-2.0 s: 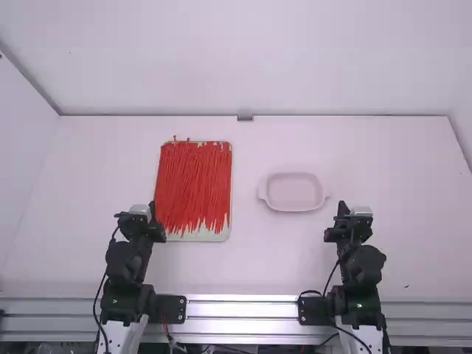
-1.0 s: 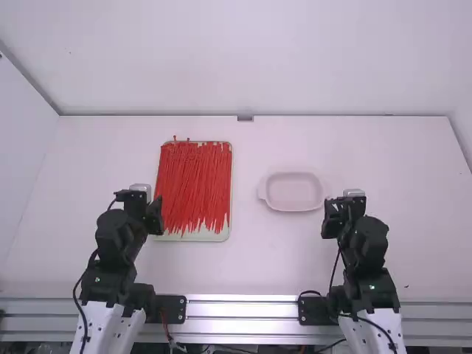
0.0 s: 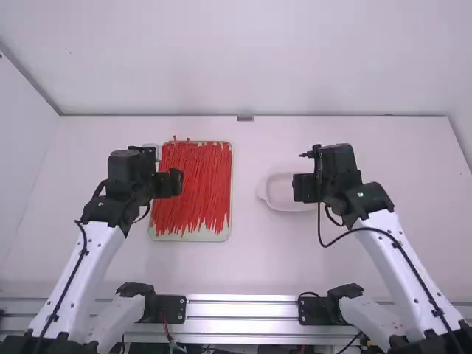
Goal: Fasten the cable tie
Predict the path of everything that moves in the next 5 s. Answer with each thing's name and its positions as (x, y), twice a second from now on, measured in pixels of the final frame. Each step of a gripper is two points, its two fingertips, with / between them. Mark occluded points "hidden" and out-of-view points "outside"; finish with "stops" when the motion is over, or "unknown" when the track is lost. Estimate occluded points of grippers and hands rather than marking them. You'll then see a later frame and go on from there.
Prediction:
robot's left gripper: (158, 176)/(184, 174) (163, 171)/(192, 167) (164, 176)/(192, 172) (162, 159)/(191, 157) (159, 136)/(189, 131) (166, 140)/(192, 137) (172, 142)/(186, 140) (173, 148)/(188, 147) (173, 142)/(187, 141) (171, 129)/(185, 128) (178, 144)/(189, 144)
robot's right gripper: (293, 183)/(322, 180) (304, 178)/(336, 177) (289, 189)/(320, 184) (267, 189)/(295, 181) (271, 176)/(298, 169) (266, 173)/(294, 167) (269, 176)/(297, 171) (263, 179)/(291, 173) stops

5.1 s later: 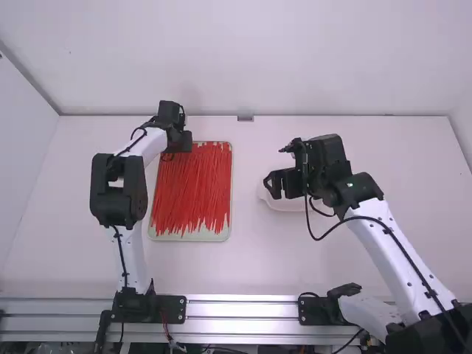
red cable tie: (185, 186) (185, 186) (185, 186) (185, 186) (185, 186) (183, 183) (180, 171) (174, 155) (170, 153) (171, 176) (189, 184)
robot's left gripper: (178, 145)/(189, 144) (179, 146)/(186, 145) (179, 150)/(186, 150) (180, 150)/(187, 149) (182, 153)/(186, 153) (182, 154)/(183, 154) (179, 136)/(181, 136) (175, 116)/(176, 115) (170, 96)/(171, 96) (165, 123)/(167, 123) (185, 129)/(187, 129)
robot's right gripper: (264, 182)/(293, 175) (265, 181)/(294, 175) (265, 181)/(294, 175) (265, 181)/(294, 175) (266, 183)/(295, 176) (266, 181)/(295, 174) (266, 180)/(294, 174) (265, 180)/(294, 174) (265, 180)/(294, 174) (258, 177)/(285, 168) (243, 173)/(263, 159)

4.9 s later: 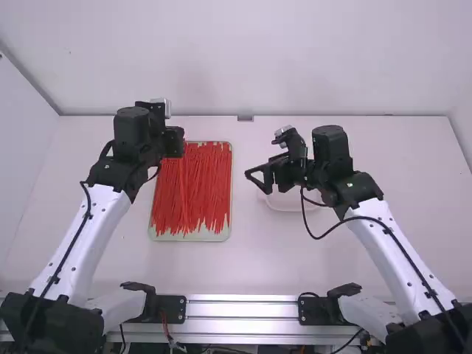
red cable tie: (182, 185) (218, 178) (230, 174) (237, 170) (246, 166) (266, 150) (271, 150) (264, 155) (264, 155) (257, 148) (250, 141)
robot's left gripper: (180, 130)/(181, 130) (218, 122)/(219, 122) (232, 116)/(234, 116) (237, 114)/(239, 114) (226, 106)/(237, 108) (199, 83)/(215, 95) (224, 86)/(227, 122) (261, 110)/(254, 138) (266, 112)/(262, 130) (269, 122)/(269, 123) (261, 111)/(261, 111)
robot's right gripper: (247, 174)/(269, 161) (223, 176)/(245, 159) (222, 169)/(240, 157) (232, 160)/(233, 160) (238, 156)/(238, 156) (260, 141)/(260, 141) (267, 145)/(267, 145) (259, 151)/(259, 151) (259, 151)/(259, 151) (259, 152)/(259, 152) (258, 170)/(260, 134)

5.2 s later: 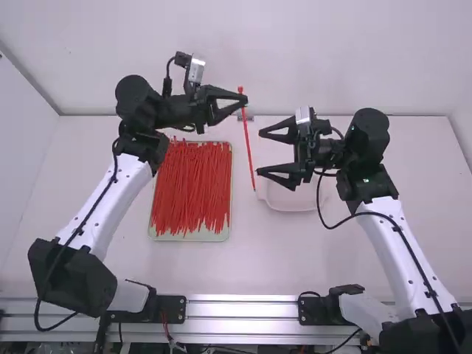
red cable tie: (247, 139) (247, 147) (247, 155) (248, 158) (249, 160) (249, 162) (248, 162) (247, 159) (245, 152) (244, 142) (247, 137)
robot's left gripper: (246, 99)/(246, 99) (244, 100)/(244, 100) (245, 105)/(245, 105) (246, 111)/(246, 111) (249, 114)/(249, 114) (249, 115)/(249, 115) (248, 115)/(248, 115) (247, 117)/(247, 117) (247, 125)/(247, 125) (247, 124)/(247, 124) (247, 120)/(247, 120)
robot's right gripper: (258, 171)/(259, 135) (259, 186)/(258, 148) (259, 192)/(257, 149) (257, 190)/(256, 152) (247, 191)/(246, 173) (252, 188)/(251, 178) (247, 189)/(247, 189) (246, 185)/(246, 185) (245, 175)/(245, 175) (236, 151)/(236, 151) (244, 152)/(244, 152)

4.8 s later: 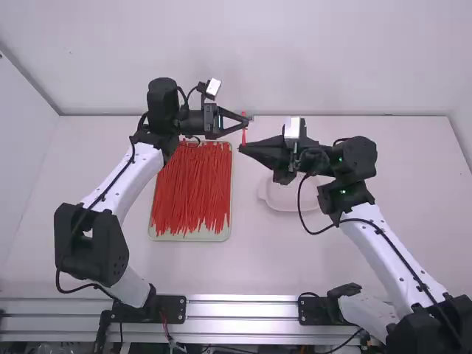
robot's left gripper: (247, 122)/(247, 122) (247, 118)/(247, 118) (246, 111)/(246, 111) (237, 106)/(237, 106) (243, 115)/(243, 115) (245, 115)/(245, 115) (245, 116)/(245, 116) (245, 116)/(245, 116) (248, 117)/(248, 117) (249, 122)/(249, 122) (256, 126)/(256, 126)
robot's right gripper: (240, 148)/(240, 148) (251, 142)/(251, 142) (239, 148)/(239, 148) (242, 143)/(242, 143) (239, 144)/(239, 144) (238, 144)/(238, 144) (238, 143)/(238, 143) (239, 141)/(239, 141) (239, 137)/(239, 137) (243, 135)/(243, 135) (248, 131)/(248, 131)

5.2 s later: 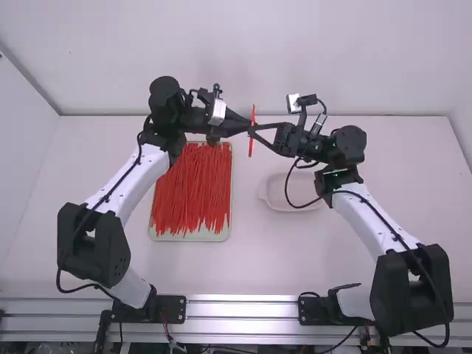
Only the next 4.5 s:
red cable tie: (251, 135) (251, 135) (254, 141) (259, 145) (260, 145) (261, 146) (261, 148) (260, 152) (257, 161) (255, 171)
robot's left gripper: (257, 126)/(257, 126) (257, 126)/(257, 126) (261, 135)/(261, 135) (266, 138)/(266, 138) (267, 138)/(267, 138) (268, 138)/(268, 138) (268, 140)/(268, 140) (267, 145)/(267, 145) (263, 160)/(263, 160) (255, 183)/(255, 183)
robot's right gripper: (250, 130)/(250, 130) (254, 132)/(253, 132) (265, 124)/(264, 124) (266, 121)/(264, 121) (265, 121)/(265, 121) (265, 121)/(265, 121) (264, 122)/(264, 122) (263, 126)/(263, 126) (263, 130)/(263, 130) (268, 130)/(268, 130)

